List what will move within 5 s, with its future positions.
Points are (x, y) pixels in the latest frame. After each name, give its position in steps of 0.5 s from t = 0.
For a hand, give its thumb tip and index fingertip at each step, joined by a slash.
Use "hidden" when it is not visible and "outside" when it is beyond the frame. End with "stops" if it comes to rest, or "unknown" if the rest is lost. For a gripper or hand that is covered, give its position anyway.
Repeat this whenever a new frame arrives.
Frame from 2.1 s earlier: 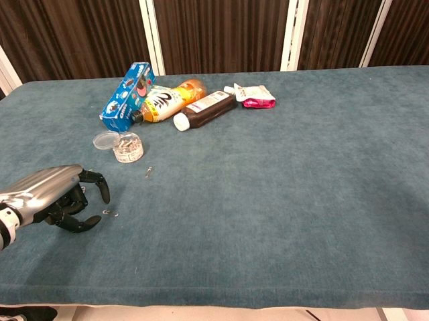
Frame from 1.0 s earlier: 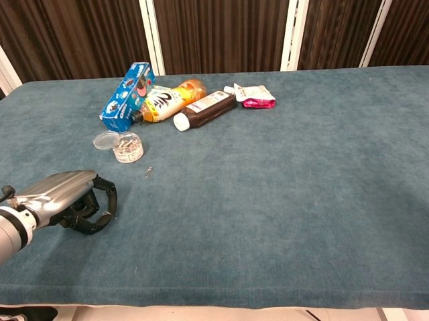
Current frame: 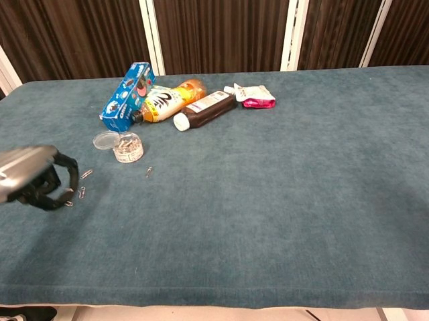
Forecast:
silver paper clip: (70, 190) (85, 142) (110, 133) (121, 139) (126, 143) stops
left robot hand: (72, 192)/(74, 189) (86, 143)/(87, 140) (111, 134)/(112, 131) (120, 140)/(124, 130) (123, 143)/(132, 123) (97, 149)/(104, 129) (55, 195)/(66, 177) (59, 205)/(65, 191) (64, 206)/(68, 195) (64, 207)/(66, 200) (65, 207)/(66, 202)

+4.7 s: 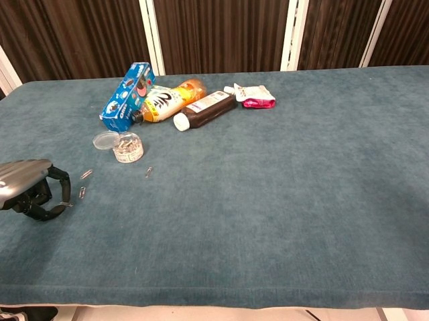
silver paper clip: (66, 204) (67, 205) (64, 207) (62, 207) (58, 196) (60, 154) (92, 127) (118, 132) (123, 137) (118, 139) (123, 141)
left robot hand: (64, 206)/(66, 201) (66, 207)/(66, 203) (65, 209)/(62, 205) (64, 209)/(58, 206) (59, 198)/(54, 195) (61, 155)/(56, 152) (93, 129)/(88, 126) (119, 134)/(114, 131) (124, 139)/(119, 137) (120, 141)/(114, 138) (121, 143)/(122, 135)

